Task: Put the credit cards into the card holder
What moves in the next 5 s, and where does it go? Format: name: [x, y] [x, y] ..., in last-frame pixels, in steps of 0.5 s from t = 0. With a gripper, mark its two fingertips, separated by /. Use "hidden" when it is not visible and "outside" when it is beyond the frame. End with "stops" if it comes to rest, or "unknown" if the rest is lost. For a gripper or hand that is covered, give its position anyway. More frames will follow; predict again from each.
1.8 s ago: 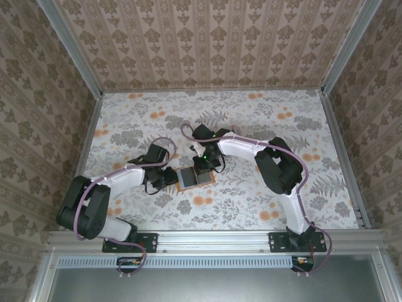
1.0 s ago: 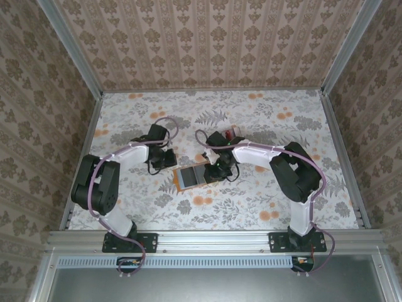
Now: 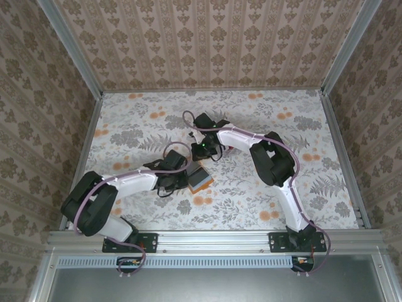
gold credit card: hidden hidden hidden [232, 138] [232, 138] [232, 138] [231, 137] [235, 132] [241, 126] [222, 149] [205, 168]
robot's left gripper: [184, 184]/[186, 184] [187, 182]/[192, 181] [189, 150]/[198, 148] [206, 142]/[214, 141] [213, 144]/[221, 142] [214, 146]/[222, 144] [214, 146]/[222, 144] [214, 146]/[222, 144] [213, 145]/[220, 143] [190, 143]/[198, 141] [179, 163]/[187, 161]
robot's right gripper: [194, 160]/[196, 160] [196, 156]/[199, 155] [230, 134]/[237, 135] [235, 131]/[244, 132] [231, 131]/[240, 132] [230, 135]/[238, 135] [231, 133]/[238, 133] [237, 132]/[239, 132] [243, 125]/[243, 125] [224, 145]/[225, 145] [207, 166]/[207, 166]

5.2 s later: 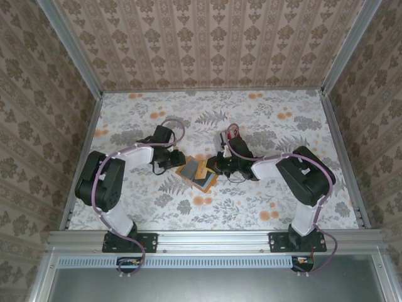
gold credit card: [203, 169] [203, 172] [207, 177] [208, 178] [206, 176] [206, 174] [205, 172] stops
robot's left gripper: [176, 165]/[183, 163] [177, 167]/[180, 166] [179, 172]/[182, 171] [182, 174]/[184, 174] stops
robot's right gripper: [205, 167]/[205, 167] [205, 169]/[206, 169] [206, 170]/[206, 170] [209, 176]/[209, 176] [206, 170]/[207, 170] [208, 170]/[208, 171] [206, 169]/[206, 169] stops

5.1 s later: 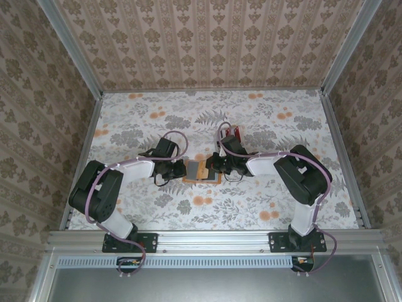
robot's right gripper: [206, 166]/[207, 166] [204, 164]/[205, 164] [206, 168]/[206, 168] [201, 166]/[202, 166] [200, 167]/[202, 167] [206, 171]/[210, 171] [207, 174]/[211, 174] [200, 190]/[204, 190] [201, 188]/[204, 187] [198, 178]/[202, 178] [197, 178]/[201, 177]

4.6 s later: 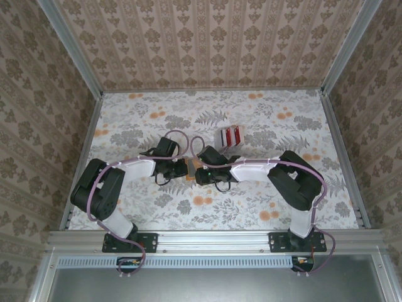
robot's right gripper: [198, 178]/[202, 177] [197, 177]/[200, 177] [200, 166]/[203, 166] [205, 168]/[209, 168] [203, 170]/[208, 170] [197, 173]/[202, 173] [199, 175]/[203, 175] [198, 177]/[202, 177] [195, 175]/[199, 175] [203, 163]/[208, 163] [198, 164]/[202, 164]

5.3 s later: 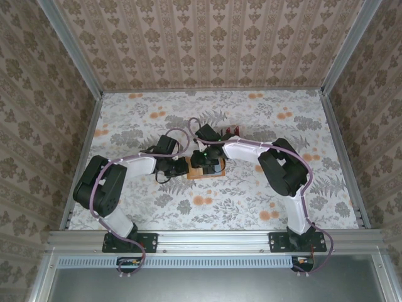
orange card holder with sleeves: [205, 167] [205, 167] [206, 167] [206, 166] [203, 167] [201, 167] [198, 168] stops
robot's left gripper: [186, 172]/[187, 171] [180, 172]/[185, 171] [195, 164]/[197, 163] [198, 164]/[200, 164] [200, 163]/[202, 163] [200, 163]/[202, 163] [184, 167]/[187, 167] [165, 169]/[168, 168] [166, 161]/[170, 159] [191, 142]/[199, 140] [210, 140]/[218, 138]
robot's right gripper: [194, 165]/[198, 165] [212, 162]/[218, 162] [214, 166]/[220, 166] [215, 167]/[221, 167] [211, 163]/[217, 164] [201, 161]/[207, 162] [193, 163]/[199, 164] [178, 165]/[184, 165] [196, 151]/[202, 151] [237, 128]/[247, 131] [235, 131]/[244, 134]

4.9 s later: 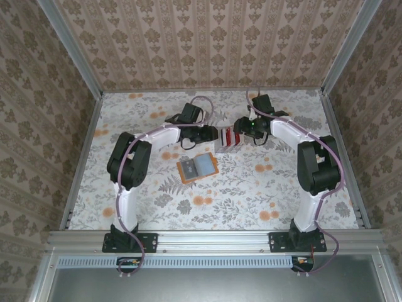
gold credit card: [231, 136] [231, 136] [231, 136] [232, 135] [237, 130] [242, 125] [230, 136] [215, 151] [200, 165] stops
robot's left gripper: [209, 139]/[216, 137] [212, 144]/[220, 142] [213, 144]/[220, 143] [213, 144]/[220, 143] [213, 144]/[220, 143] [213, 144]/[220, 142] [196, 138]/[204, 136] [178, 167]/[184, 165] [176, 171]/[182, 170] [179, 171]/[182, 170] [180, 170]/[183, 169]
robot's right gripper: [236, 130]/[245, 133] [230, 129]/[239, 131] [229, 132]/[239, 134] [228, 130]/[238, 132] [234, 132]/[238, 132] [242, 126]/[242, 126] [231, 132]/[231, 132] [203, 158]/[203, 158] [202, 163]/[202, 163] [200, 162]/[200, 162] [198, 162]/[198, 162]

